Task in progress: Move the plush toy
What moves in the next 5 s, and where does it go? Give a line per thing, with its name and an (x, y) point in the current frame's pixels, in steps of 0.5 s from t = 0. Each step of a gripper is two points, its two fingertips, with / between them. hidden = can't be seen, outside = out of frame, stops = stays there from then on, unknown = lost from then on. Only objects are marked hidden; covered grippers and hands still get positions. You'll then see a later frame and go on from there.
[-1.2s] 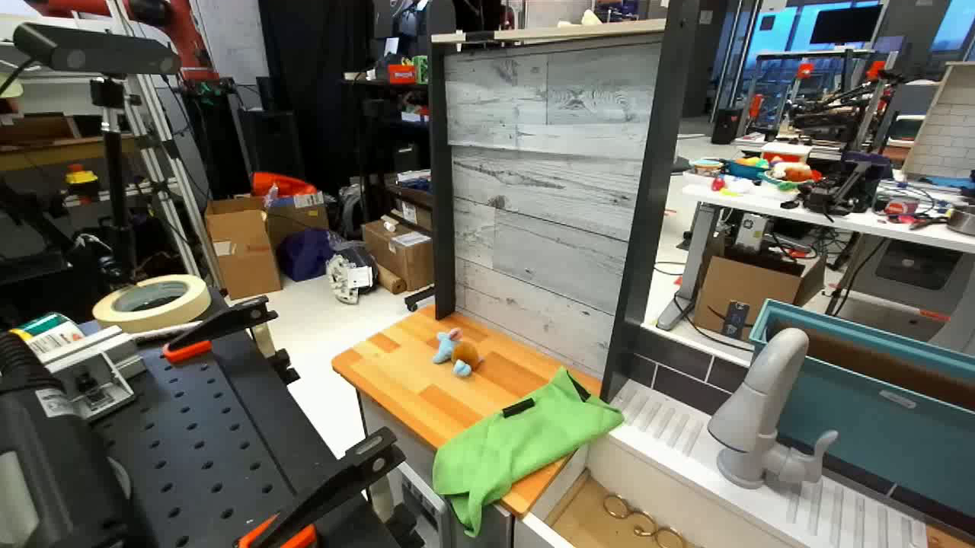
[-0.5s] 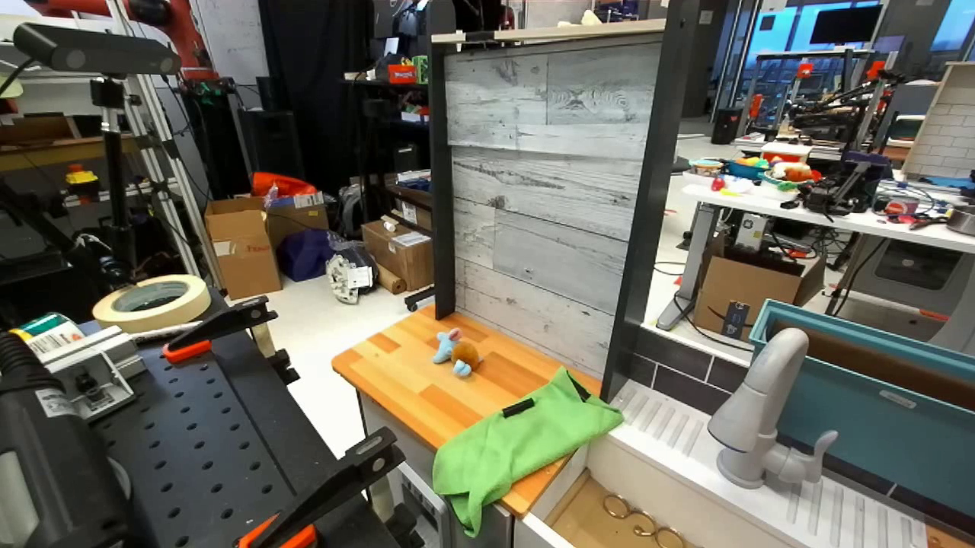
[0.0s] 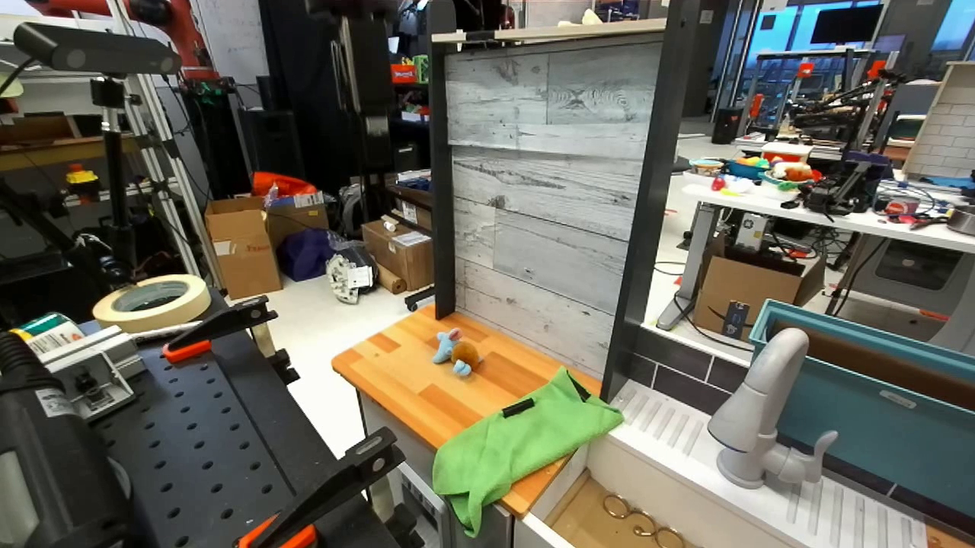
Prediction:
blue and brown plush toy: (457, 353) (457, 353) (457, 353) (457, 353) (457, 353) (457, 353) (457, 353) (456, 353) (447, 346) (422, 317) (408, 327)
gripper: (382, 164)/(368, 155) (432, 311)/(422, 280) (442, 302)/(431, 273) (475, 317)/(467, 284) (445, 322)/(444, 288) (447, 345)/(449, 307) (454, 360)/(454, 325) (463, 374)/(461, 346) (468, 365)/(467, 357) (438, 332)/(437, 328) (404, 323)/(402, 320)

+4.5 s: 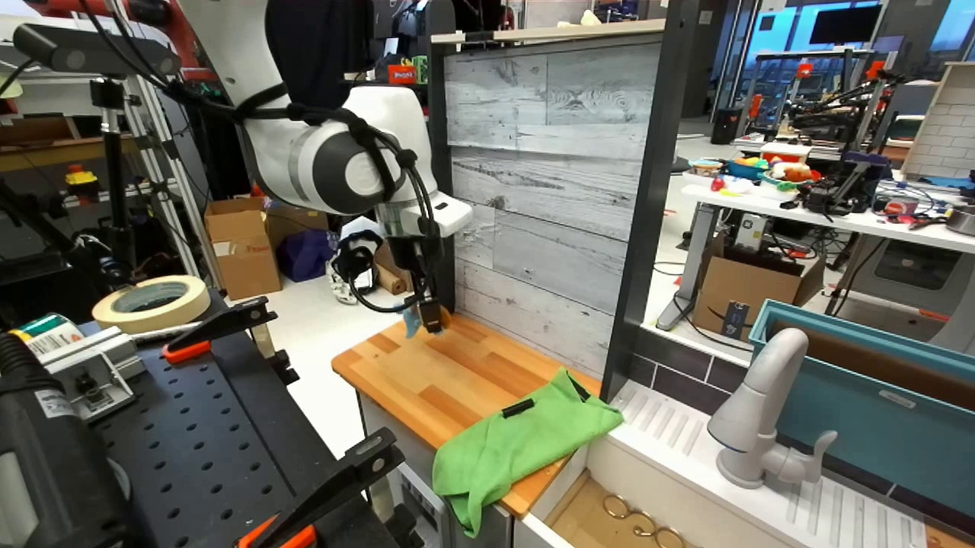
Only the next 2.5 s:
blue and brown plush toy: (421, 315) (407, 328) (393, 340) (389, 355) (394, 359) (399, 362)
gripper: (435, 329)/(434, 325) (402, 324)/(401, 321) (395, 348)/(394, 345) (403, 365)/(402, 362) (417, 375)/(411, 359) (426, 354)/(416, 328)

